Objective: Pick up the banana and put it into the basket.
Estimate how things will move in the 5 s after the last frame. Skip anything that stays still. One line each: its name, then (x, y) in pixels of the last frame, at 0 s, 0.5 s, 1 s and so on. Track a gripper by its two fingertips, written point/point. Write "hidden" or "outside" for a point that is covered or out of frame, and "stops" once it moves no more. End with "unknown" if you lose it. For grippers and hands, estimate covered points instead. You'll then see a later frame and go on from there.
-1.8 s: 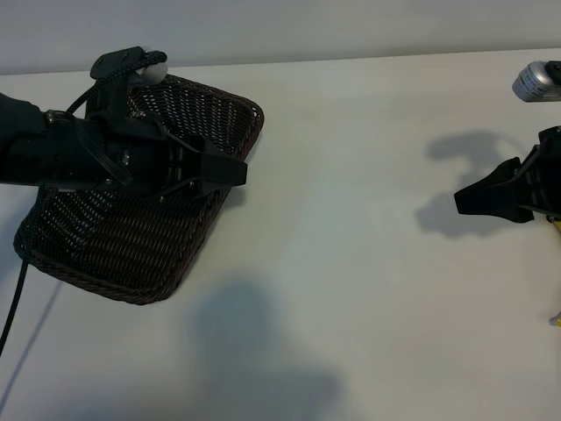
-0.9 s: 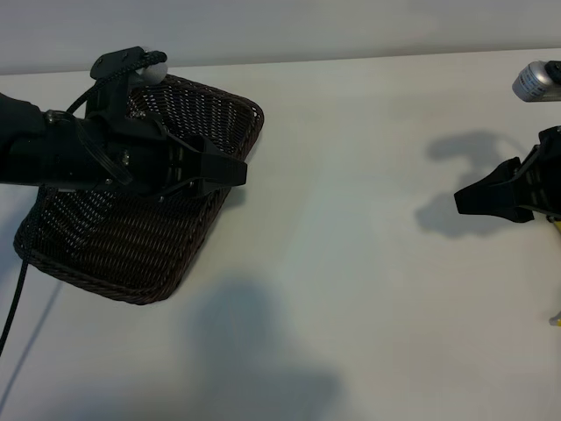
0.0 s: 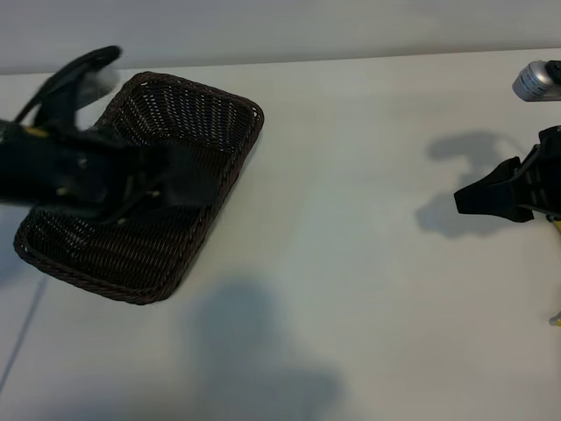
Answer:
dark brown wicker basket: (142, 188) (142, 188) (142, 188) (142, 188) (142, 188) (144, 185) (160, 171) (176, 162) (228, 163) (279, 165) (314, 176)
robot's left gripper: (169, 204)/(206, 193) (80, 228)/(116, 191) (45, 288)/(80, 244) (35, 296)/(66, 253) (66, 297)/(94, 261) (90, 300)/(114, 267) (104, 279)/(114, 263) (113, 253)/(124, 241) (125, 195)/(135, 189) (165, 172)/(176, 170) (215, 201)/(225, 199)

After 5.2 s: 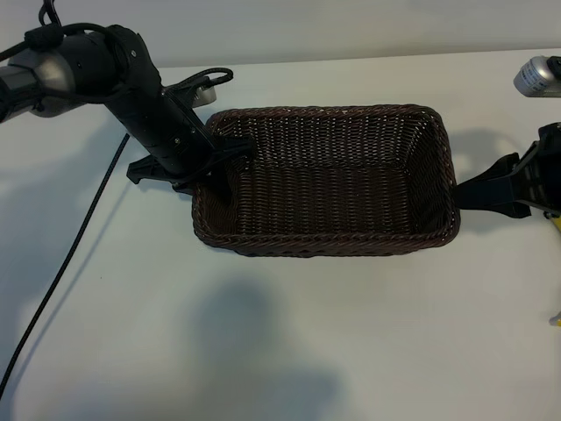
robot's left gripper: (220, 202)/(230, 200) (221, 202)/(232, 199) (203, 184)/(239, 177) (133, 151)/(174, 149) outside/(37, 156) outside/(14, 146) outside/(3, 261) outside outside outside outside
robot's right gripper: (459, 199)/(481, 193) (459, 199)/(481, 193) (459, 199)/(481, 193) (459, 199)/(481, 193) (459, 199)/(481, 193) (459, 199)/(481, 193) (459, 199)/(481, 193) (459, 199)/(481, 193) (459, 199)/(481, 193) (459, 199)/(481, 193) (468, 189)/(493, 185)

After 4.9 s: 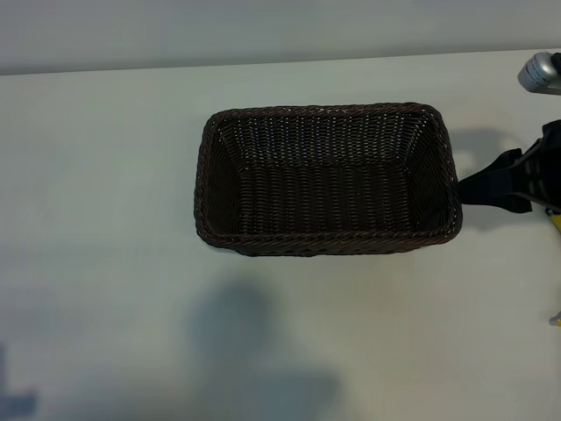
yellow banana: (559, 253) (559, 253) (559, 253) (559, 253) (559, 251) (559, 248) hidden hidden (517, 135) (391, 144) (346, 149)
robot's right gripper: (462, 194)/(486, 190) (532, 171)/outside outside outside outside outside outside outside (502, 141)/(533, 133) (372, 153)/(393, 132) (340, 156)/(344, 125)

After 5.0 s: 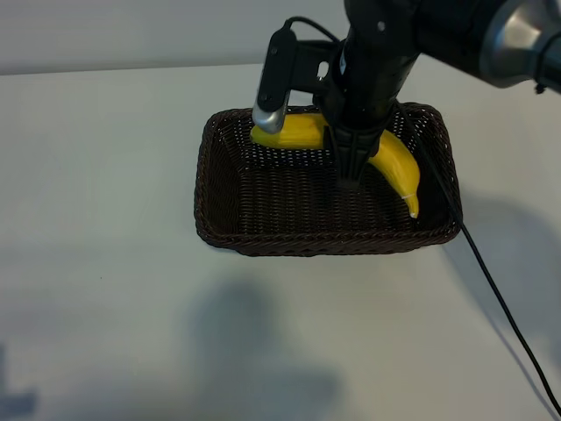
yellow banana: (343, 149) (322, 158) (312, 180) (309, 183) stops
robot's right gripper: (339, 157)/(343, 126) (319, 165)/(324, 136) (317, 169)/(324, 131) (324, 183)/(346, 148) (376, 131)/(412, 111) (508, 93)/(551, 89) outside outside outside outside outside

